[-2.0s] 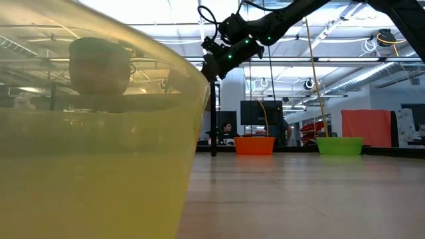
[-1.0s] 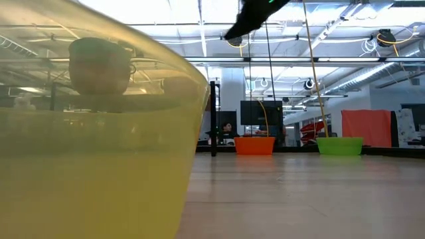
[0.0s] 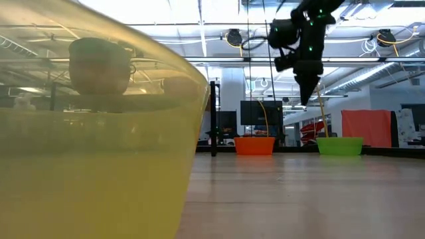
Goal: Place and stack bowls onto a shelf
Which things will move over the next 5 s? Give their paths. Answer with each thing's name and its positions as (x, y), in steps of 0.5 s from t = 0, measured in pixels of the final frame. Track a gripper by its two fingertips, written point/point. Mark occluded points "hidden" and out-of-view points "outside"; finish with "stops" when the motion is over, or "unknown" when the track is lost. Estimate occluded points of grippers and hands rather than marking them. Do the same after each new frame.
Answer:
green plastic bowl: (339, 146) (339, 146) (339, 146) (324, 120) (309, 94) (294, 68) (243, 61) (201, 58) (192, 72) (188, 83) (187, 86)
robot's right gripper: (303, 103)/(302, 103) (319, 121)/(322, 121) (328, 133)/(332, 134) (328, 144)/(331, 144) (325, 130)/(325, 130) (289, 64)/(289, 64) (236, 46)/(236, 46) (199, 50)/(199, 50) (193, 68)/(193, 68) (191, 78)/(191, 78) (187, 59)/(187, 59)

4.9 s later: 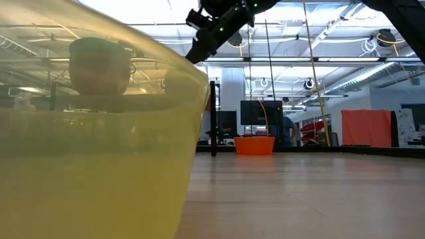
orange plastic bowl: (254, 145) (254, 145) (254, 145) (254, 145) (254, 145) (256, 145) (259, 145) (266, 104) (247, 40) (228, 54) (208, 67)
robot's right gripper: (185, 63)/(185, 64) (222, 43)/(221, 44) (277, 88)/(272, 88) (273, 114)/(269, 113) (269, 132)/(265, 131) (270, 146)/(265, 144) (261, 144)/(261, 144) (267, 103)/(267, 103) (250, 41)/(250, 41) (209, 42)/(209, 42) (194, 66)/(194, 66)

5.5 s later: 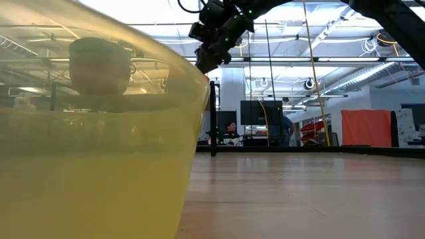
translucent yellow bowl: (90, 129) (90, 129) (90, 129) (90, 129) (90, 129) (90, 129) (90, 129) (85, 131) (90, 100) (134, 30) (175, 3)
robot's left gripper: outside outside outside outside (93, 6)/outside (76, 51)/(63, 33) (75, 92)/(58, 78) (79, 139)/(64, 133) (80, 164)/(78, 163) (146, 59)/(146, 59) (169, 4)/(169, 4)
robot's right gripper: (194, 77)/(194, 77) (195, 78)/(194, 77) (194, 55)/(192, 53) outside outside outside outside stops

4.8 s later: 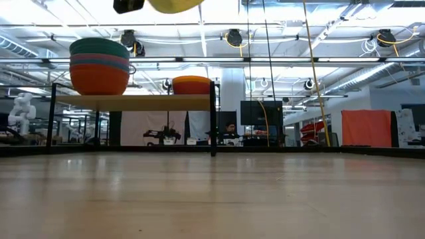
translucent yellow bowl: (175, 1) (177, 6) (184, 18) (186, 46) (187, 73) (187, 77) (188, 73) (188, 78) (189, 82) stops
robot's left gripper: (168, 9)/(168, 9) (167, 17)/(167, 17) (176, 23)/(176, 23) (186, 62)/(186, 62) (180, 78)/(180, 77) (181, 77)/(183, 76) (181, 76)/(182, 75) (180, 76)/(182, 75) (177, 58)/(180, 55) (139, 23)/(141, 20) (114, 31)/(117, 27)

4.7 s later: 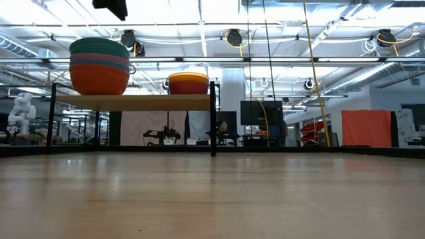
robot's left gripper: (125, 21)/(127, 17) (102, 47)/(105, 44) (92, 62)/(95, 62) (95, 57)/(99, 57) (113, 19)/(116, 15) (115, 7)/(118, 3) (115, 7)/(118, 3) (115, 7)/(118, 3) (115, 7)/(117, 3) outside outside
robot's right gripper: outside outside outside outside (260, 32)/(259, 31) (242, 66)/(242, 66) (223, 70)/(223, 70) (213, 78)/(213, 78) (218, 63)/(218, 63) (267, 4)/(267, 4) outside

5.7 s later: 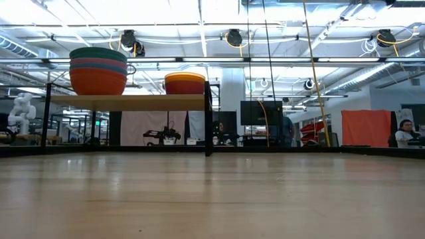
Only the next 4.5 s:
robot's left gripper: outside outside outside outside outside outside (16, 8)/(16, 8) (65, 19)/(65, 18) (90, 30)/(90, 30) (104, 45)/(104, 44)
robot's right gripper: outside outside (378, 2)/(378, 2) (352, 22)/(352, 22) (329, 40)/(329, 40) (321, 56)/(321, 56) (320, 58)/(320, 58) stops

